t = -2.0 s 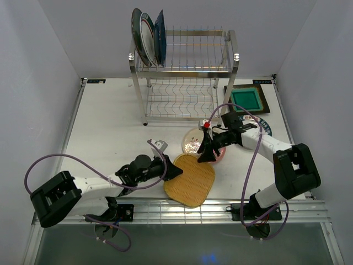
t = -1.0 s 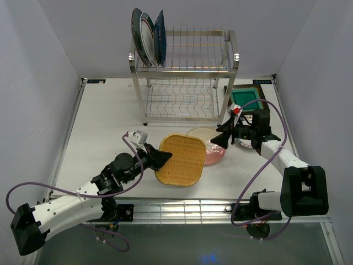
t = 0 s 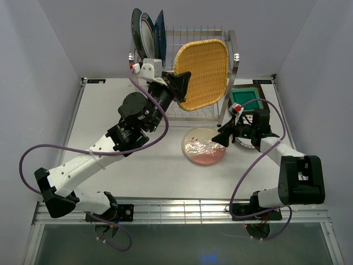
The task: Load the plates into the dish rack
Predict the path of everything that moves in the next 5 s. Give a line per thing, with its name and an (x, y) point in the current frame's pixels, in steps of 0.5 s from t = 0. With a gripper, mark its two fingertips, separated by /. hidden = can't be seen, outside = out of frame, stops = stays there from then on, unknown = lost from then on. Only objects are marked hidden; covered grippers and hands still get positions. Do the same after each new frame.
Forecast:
yellow woven square plate: (201, 75) (196, 35) (193, 25) (182, 28) (176, 33) (172, 36) (171, 37) (167, 38) hidden hidden (165, 38)
robot's left gripper: (187, 72)/(189, 72) (185, 35)/(188, 35) (184, 24)/(187, 24) (167, 24)/(169, 24) (167, 29)/(169, 29) (164, 33)/(166, 33) (164, 35)/(166, 35) (157, 27)/(167, 26) (156, 29)/(172, 28) (145, 41)/(169, 38) (150, 98)/(169, 97)

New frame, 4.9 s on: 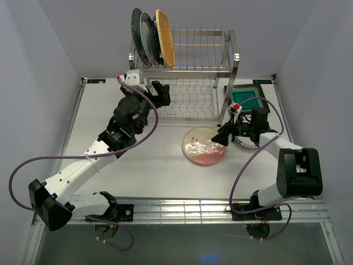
robot's left gripper: (147, 86)/(168, 85) (152, 126)/(170, 125) (154, 139)/(170, 140) (155, 142)/(170, 142) (155, 143)/(171, 143) (156, 144)/(171, 144) (156, 142)/(172, 142) (162, 149)/(176, 145) (173, 154)/(185, 147) (185, 153)/(193, 144) (185, 156)/(188, 151)
robot's right gripper: (211, 139)/(217, 131) (214, 136)/(223, 129) (204, 148)/(211, 134) (197, 162)/(201, 147) (198, 170)/(201, 157) (198, 164)/(200, 155) (196, 160)/(196, 158) (199, 159)/(199, 159) (199, 161)/(199, 161) (199, 164)/(199, 164) (198, 164)/(198, 164)

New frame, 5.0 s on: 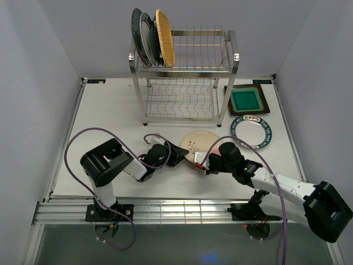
cream and pink round plate: (201, 149) (201, 149) (201, 150) (201, 150) (201, 151) (199, 152) (196, 151) (190, 148) (187, 150) (192, 132) (193, 95)
robot's left gripper: (185, 156)/(188, 151) (186, 154)/(188, 150) (186, 154)/(188, 151) (187, 155)/(189, 151) (188, 153)/(189, 152) (186, 154)/(187, 153) (182, 151)/(183, 150) (177, 149)/(179, 149) (176, 151)/(179, 151) (181, 135)/(185, 135) (187, 102)/(191, 103)
robot's right gripper: (198, 164)/(198, 164) (198, 166)/(198, 166) (198, 166)/(198, 166) (198, 167)/(198, 167) (198, 168)/(198, 168) (198, 170)/(198, 162) (200, 158)/(202, 152) (207, 142)/(211, 137) (211, 140)/(215, 135) (213, 137)/(217, 134) (213, 137)/(217, 133)

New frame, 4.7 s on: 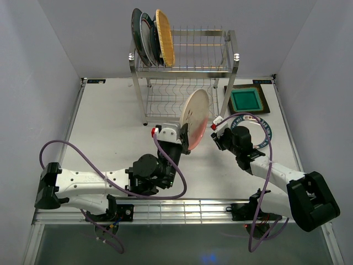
cream and pink round plate: (195, 120) (191, 73) (187, 34) (183, 26) (182, 27) (182, 32) (181, 31) (177, 27) (171, 25) (170, 27) (171, 31)
robot's left gripper: (183, 122)/(187, 123) (189, 86)/(194, 86) (180, 37)/(185, 37) (173, 27)/(177, 27) (175, 27)/(178, 27) (175, 29)/(179, 29) (174, 28)/(178, 28) (170, 22)/(174, 22) (162, 19)/(166, 18) (161, 22)/(164, 21) (164, 30)/(167, 29)

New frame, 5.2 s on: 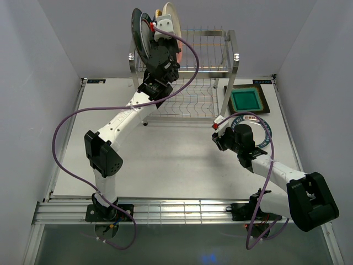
robot's left gripper: (163, 30)/(167, 29) (165, 31)/(168, 30) (166, 31)/(169, 30) (169, 31)/(173, 31) (168, 34)/(172, 34) (166, 34)/(170, 33) (160, 30)/(176, 28) (142, 44)/(165, 38) (150, 100)/(168, 98) (158, 133)/(172, 134) (157, 135)/(170, 137)
robot's right gripper: (212, 138)/(216, 135) (212, 138)/(216, 135) (212, 138)/(216, 134) (212, 137)/(216, 134) (212, 137)/(216, 133) (212, 137)/(215, 134) (212, 137)/(215, 134) (213, 137)/(216, 134) (217, 135)/(225, 127) (225, 138)/(235, 130) (232, 139)/(238, 134)

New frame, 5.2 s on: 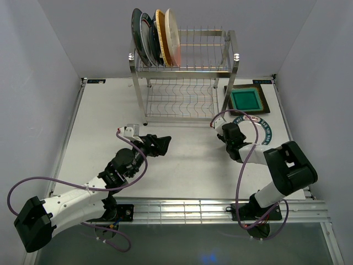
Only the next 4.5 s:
white plate with lettered teal rim: (251, 132) (251, 130) (247, 128) (244, 126) (241, 124) (227, 128) (214, 140) (211, 143) (210, 145) (209, 146)
robot's left gripper: (157, 135)/(170, 137) (157, 136)/(170, 137) (159, 138)/(173, 140) (162, 139)/(176, 141) (168, 140)/(182, 143) (171, 139)/(184, 141) (182, 141)/(193, 141) (187, 142)/(198, 138) (189, 145)/(199, 138) (194, 147)/(200, 142)
robot's right gripper: (234, 138)/(239, 133) (237, 135)/(237, 134) (234, 133)/(235, 133) (236, 133)/(236, 133) (231, 135)/(232, 135) (222, 142)/(223, 142) (212, 156)/(213, 155) (210, 161)/(210, 161) stops

